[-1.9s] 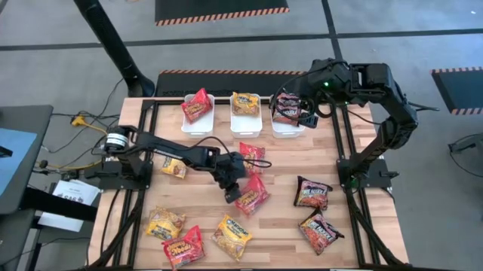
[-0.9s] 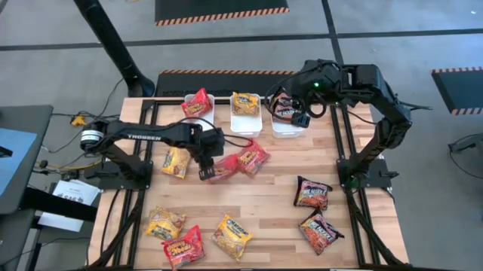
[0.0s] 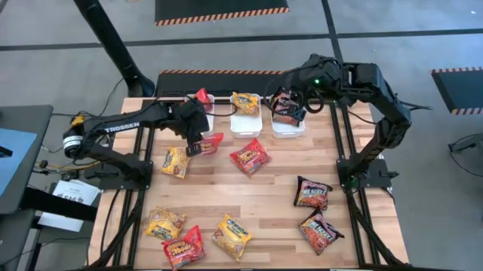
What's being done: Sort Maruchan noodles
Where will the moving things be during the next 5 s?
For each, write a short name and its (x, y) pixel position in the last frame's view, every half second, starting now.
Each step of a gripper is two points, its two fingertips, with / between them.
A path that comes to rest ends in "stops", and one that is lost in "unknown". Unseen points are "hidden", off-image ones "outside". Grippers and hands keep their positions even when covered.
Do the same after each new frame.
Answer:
red noodle packet: (206, 145) (202, 145) (202, 145) (202, 145) (202, 145) (201, 146) (201, 147) (203, 135) (201, 120) (196, 110) (196, 110)
robot's left gripper: (203, 139)/(203, 139) (202, 138)/(202, 138) (197, 132)/(198, 134) (194, 132)/(197, 137) (196, 136)/(199, 141) (197, 143)/(200, 147) (199, 145)/(199, 145) (202, 142)/(202, 142) (190, 103)/(190, 103) (191, 106)/(191, 106) (194, 107)/(194, 107)

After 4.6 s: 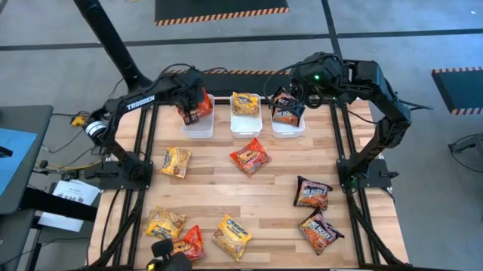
robot's left gripper: (191, 108)/(191, 108) (195, 107)/(195, 108) (193, 107)/(195, 112) (195, 108)/(198, 112) (209, 124)/(210, 128) (199, 132)/(200, 137) (184, 143)/(185, 149) (175, 146)/(176, 152) stops
robot's right gripper: (286, 87)/(290, 80) (286, 87)/(290, 80) (286, 87)/(290, 80) (284, 92)/(288, 84) (280, 115)/(287, 103) (280, 153)/(283, 141) (266, 191)/(267, 179) (247, 212)/(247, 198) (240, 223)/(242, 211) (236, 230)/(239, 219) (234, 232)/(237, 221)

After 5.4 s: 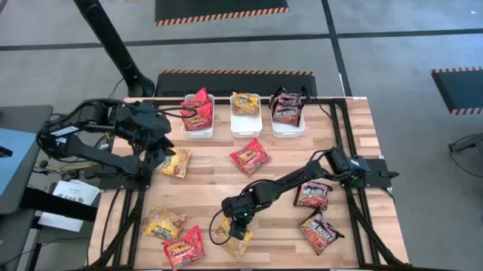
yellow noodle packet: (233, 238) (236, 214) (238, 191) (241, 166) (242, 140) (244, 113) (244, 103) (244, 105) (245, 107) (245, 110) (246, 114)
robot's left gripper: (174, 146)/(176, 152) (175, 145)/(176, 152) (173, 145)/(174, 151) (169, 141)/(171, 148) (170, 138)/(172, 145) (170, 133)/(172, 140) (173, 128)/(174, 136) (173, 128)/(175, 136) (173, 129)/(175, 136) (173, 129)/(175, 136) (168, 133)/(172, 140)
robot's right gripper: (233, 232)/(237, 223) (235, 228)/(235, 227) (238, 206)/(238, 206) (246, 145)/(246, 145) (253, 101)/(253, 101) (249, 95)/(249, 95) (248, 101)/(248, 101) (248, 102)/(248, 100) (249, 103)/(249, 99) (249, 95)/(249, 90) (251, 78)/(252, 73)

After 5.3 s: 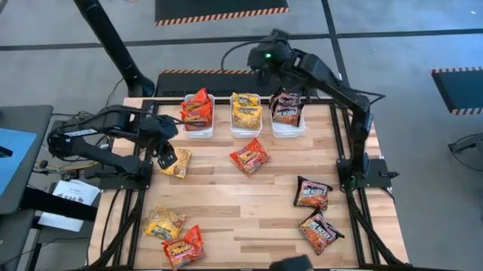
red noodle packet: (184, 248) (184, 248) (184, 248) (184, 248) (184, 248) (185, 249) (185, 251) (186, 253) (190, 253) (203, 243) (213, 217)
robot's left gripper: (171, 145)/(175, 153) (180, 160)/(184, 167) (183, 182)/(187, 188) (184, 204)/(187, 210) (184, 213)/(188, 219) (187, 229)/(189, 236) (188, 238)/(191, 244) (190, 245)/(193, 251) (194, 248)/(194, 248) (206, 239)/(206, 239) (213, 210)/(213, 210)
robot's right gripper: (261, 54)/(263, 48) (287, 47)/(292, 41) (296, 81)/(299, 75) (288, 107)/(290, 101) (281, 116)/(283, 110) (275, 122)/(277, 116) (275, 122)/(276, 116) (275, 122)/(276, 116) (275, 121)/(277, 115) (275, 116)/(277, 110) (275, 113)/(277, 107)

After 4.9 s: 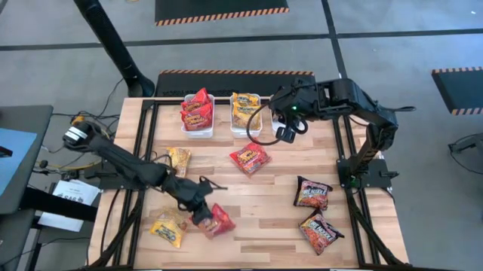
red noodle packet: (214, 221) (209, 198) (204, 175) (202, 169) (200, 167) (199, 166) (199, 166) (199, 164) (199, 161) (198, 145) (196, 125)
robot's left gripper: (213, 217)/(213, 217) (210, 186)/(210, 186) (205, 168)/(205, 168) (201, 158)/(201, 158) (203, 162)/(204, 164) (191, 152)/(195, 155) (193, 161)/(196, 164) (195, 166)/(196, 167) (196, 162)/(196, 162) (196, 139)/(196, 139) (186, 105)/(186, 105)
robot's right gripper: (275, 114)/(277, 108) (274, 103)/(277, 98) (271, 81)/(274, 75) (278, 69)/(281, 64) (280, 67)/(284, 62) (280, 67)/(284, 63) (281, 69)/(285, 64) (281, 69)/(285, 64) (282, 67)/(286, 63) stops

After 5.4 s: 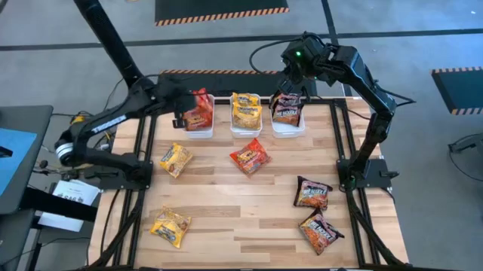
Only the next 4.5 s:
red noodle packet: (194, 110) (196, 114) (196, 119) stops
robot's left gripper: (188, 102)/(188, 102) (192, 111)/(192, 111) (193, 114)/(193, 114) (197, 117)/(197, 117) (198, 117)/(198, 121) (195, 111)/(196, 117) (192, 106)/(194, 112) (191, 108)/(193, 114) stops
robot's right gripper: (285, 69)/(289, 65) (287, 72)/(291, 68) (288, 73)/(292, 68) (288, 73)/(292, 68) (287, 73)/(291, 69) (285, 80)/(289, 76) (281, 98)/(284, 94) (290, 104)/(293, 100) (322, 130)/(326, 128) (324, 153)/(331, 148)

